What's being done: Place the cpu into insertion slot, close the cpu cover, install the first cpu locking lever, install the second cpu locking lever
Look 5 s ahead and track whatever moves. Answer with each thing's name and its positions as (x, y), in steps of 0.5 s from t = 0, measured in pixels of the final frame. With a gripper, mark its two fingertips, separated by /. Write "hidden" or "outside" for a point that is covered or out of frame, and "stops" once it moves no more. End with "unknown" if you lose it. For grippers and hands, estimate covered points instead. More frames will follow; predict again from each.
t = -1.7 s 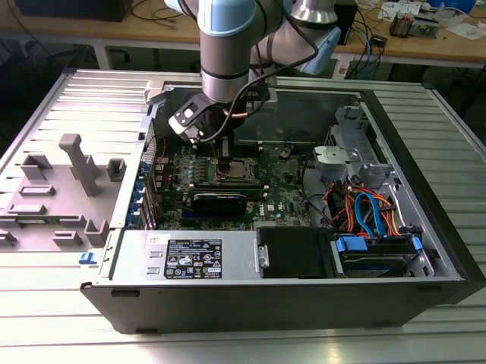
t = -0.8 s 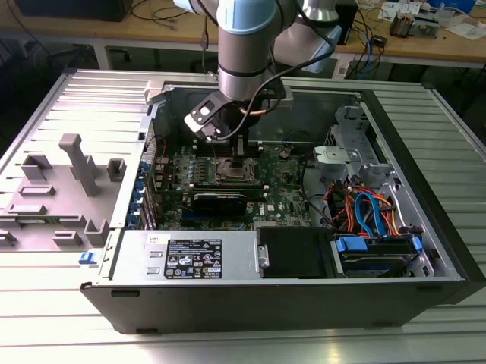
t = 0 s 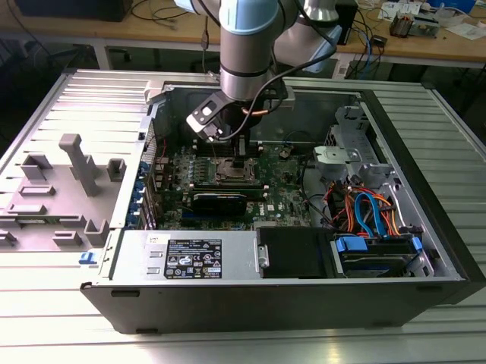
gripper: (238, 166)/(238, 166) (238, 166)/(238, 166) (239, 166)/(239, 166) (239, 166)/(239, 166) (239, 165)/(239, 164) (238, 164)/(238, 164) (234, 164)/(234, 164) (234, 160)/(234, 160) (234, 156)/(234, 156) stops

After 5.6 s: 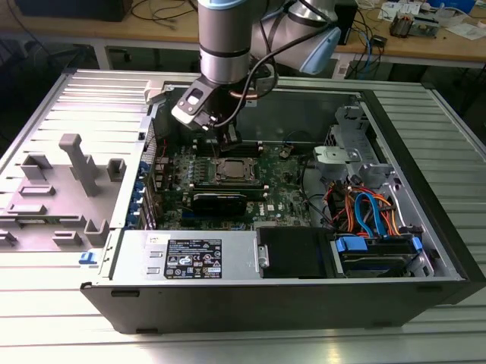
gripper: (224, 155)/(224, 155) (217, 155)/(217, 155) (217, 152)/(217, 152) (217, 149)/(216, 148) (216, 149)/(216, 148) (215, 149)/(215, 148) (210, 148)/(210, 148) (205, 148)/(204, 148) (205, 147)/(204, 147) (204, 144)/(204, 144) (204, 143)/(204, 143)

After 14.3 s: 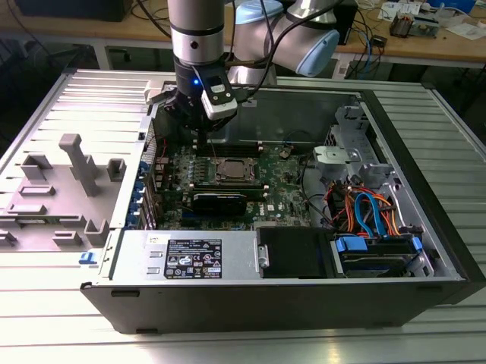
gripper: (203, 144)/(203, 144) (204, 143)/(203, 143) (204, 140)/(203, 139) (203, 137)/(203, 137) (203, 137)/(203, 137) (203, 138)/(203, 138) (205, 138)/(204, 138) (209, 138)/(209, 138) (214, 139)/(214, 139) (221, 139)/(220, 139) (223, 140)/(223, 140)

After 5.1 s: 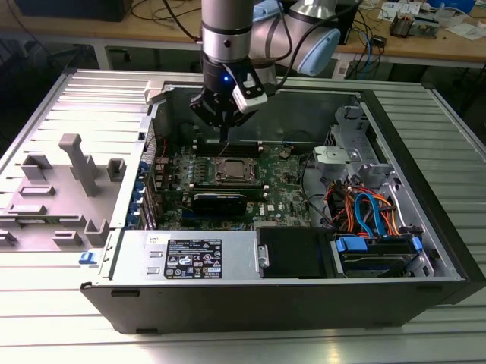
gripper: (224, 140)/(223, 140) (225, 140)/(224, 140) (225, 140)/(224, 140) (226, 142)/(225, 142) (226, 143)/(226, 143) (228, 144)/(227, 144) (229, 145)/(229, 145) (231, 146)/(231, 146) (229, 146)/(229, 146) (226, 146)/(226, 146) (224, 145)/(224, 145)

